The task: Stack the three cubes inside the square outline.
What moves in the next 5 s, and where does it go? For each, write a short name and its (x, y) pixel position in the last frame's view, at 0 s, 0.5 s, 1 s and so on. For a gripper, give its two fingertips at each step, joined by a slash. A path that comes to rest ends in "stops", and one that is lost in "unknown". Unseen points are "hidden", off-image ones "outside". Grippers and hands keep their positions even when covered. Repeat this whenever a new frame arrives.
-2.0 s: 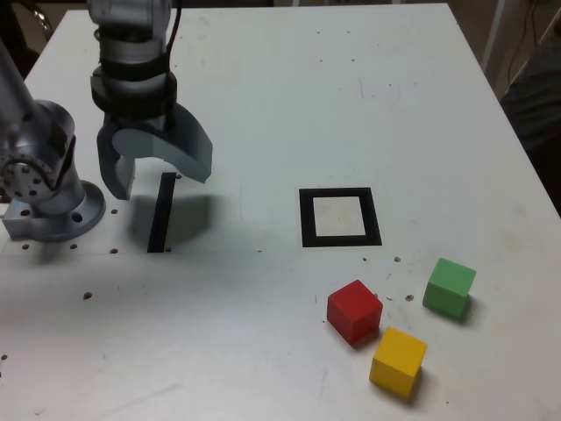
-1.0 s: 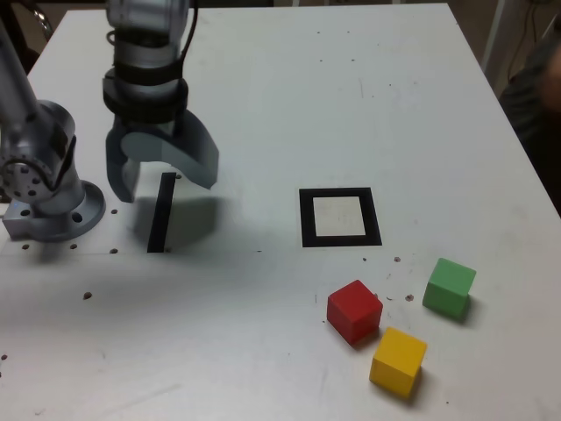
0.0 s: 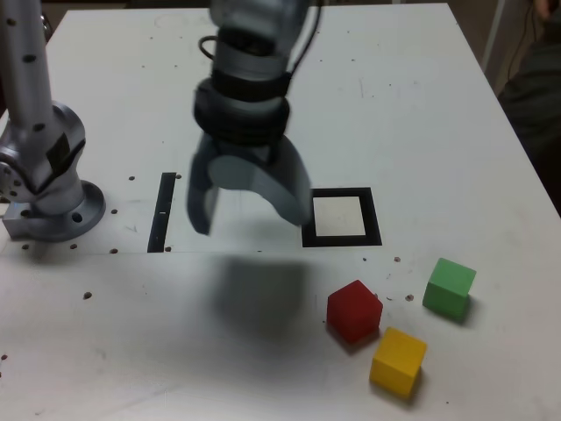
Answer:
red cube: (354, 311) (354, 311) (354, 311) (354, 311) (354, 311) (354, 311) (356, 312) (359, 312) (352, 297) (346, 281) (321, 228)
gripper: (291, 241)/(208, 222) (366, 268)/(276, 247) (390, 303)/(304, 282) (375, 284)/(296, 282) (377, 278)/(300, 285) (382, 302)/(309, 307) (378, 311)/(317, 315) (353, 312)/(328, 314) (354, 312)/(331, 313) (347, 294)/(323, 294) (326, 233)/(300, 230)

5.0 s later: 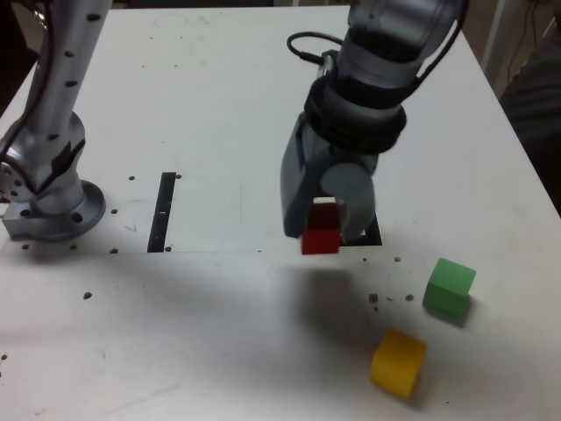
red cube: (321, 228) (316, 196) (337, 196) (340, 207) stops
gripper: (326, 233)/(300, 230) (322, 202)/(298, 195) (342, 202)/(319, 196) (346, 212)/(323, 206) (388, 222)/(318, 204) (378, 204)/(305, 188) (405, 216)/(318, 192) (432, 307)/(335, 272) (437, 364)/(342, 323) (425, 396)/(338, 345) (395, 393)/(347, 365)

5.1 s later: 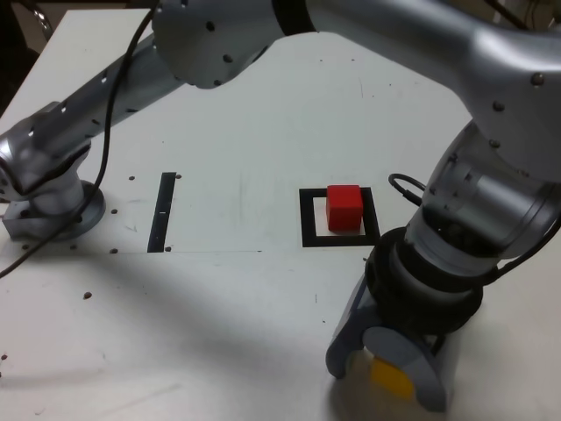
yellow cube: (398, 361) (390, 360) (381, 343) (365, 255) (353, 180) (350, 168) (350, 174) (347, 178) stops
gripper: (382, 386)/(350, 367) (381, 380)/(357, 366) (382, 378)/(357, 364) (371, 268)/(344, 260) (354, 194)/(330, 190) (350, 183)/(328, 179) (352, 193)/(330, 188) (349, 198)/(327, 192) (390, 209)/(317, 188) (388, 191)/(313, 172) (435, 175)/(348, 157)

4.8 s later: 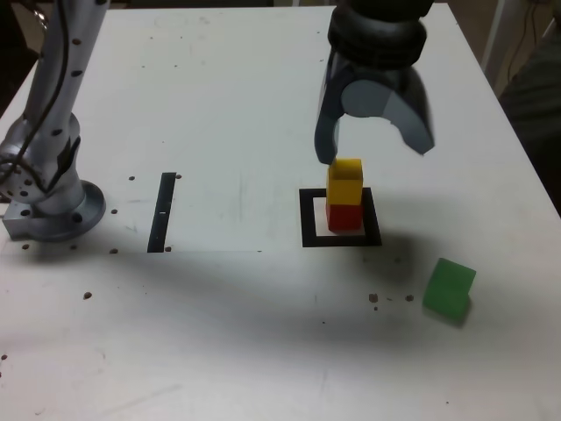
green cube: (449, 288) (449, 288) (449, 288) (449, 288) (456, 288) (451, 287) (422, 229) (392, 172) (358, 147) (338, 138) (346, 141)
gripper: (412, 172)/(329, 154) (480, 209)/(389, 188) (501, 277)/(412, 246) (466, 301)/(423, 283) (461, 294)/(434, 283) (459, 296)/(432, 286) (457, 274)/(429, 263) (417, 183)/(389, 176) (360, 147)/(333, 141) (344, 145)/(318, 141) (352, 151)/(327, 147)

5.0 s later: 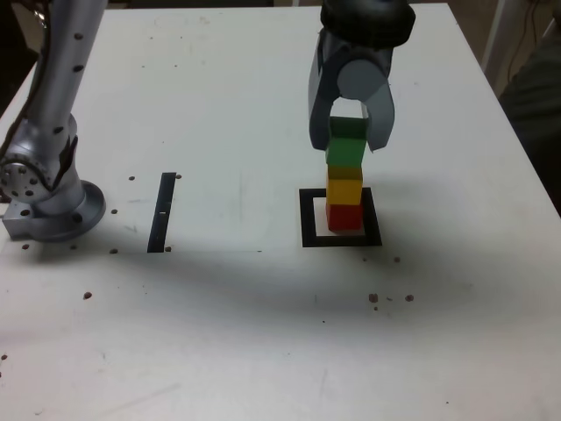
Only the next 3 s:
green cube: (346, 141) (348, 149) stops
gripper: (352, 151)/(327, 147) (397, 162)/(325, 149) (400, 164)/(322, 149) (389, 127)/(307, 116) (305, 117)/(222, 100) (231, 139)/(153, 121) (212, 190)/(137, 176)

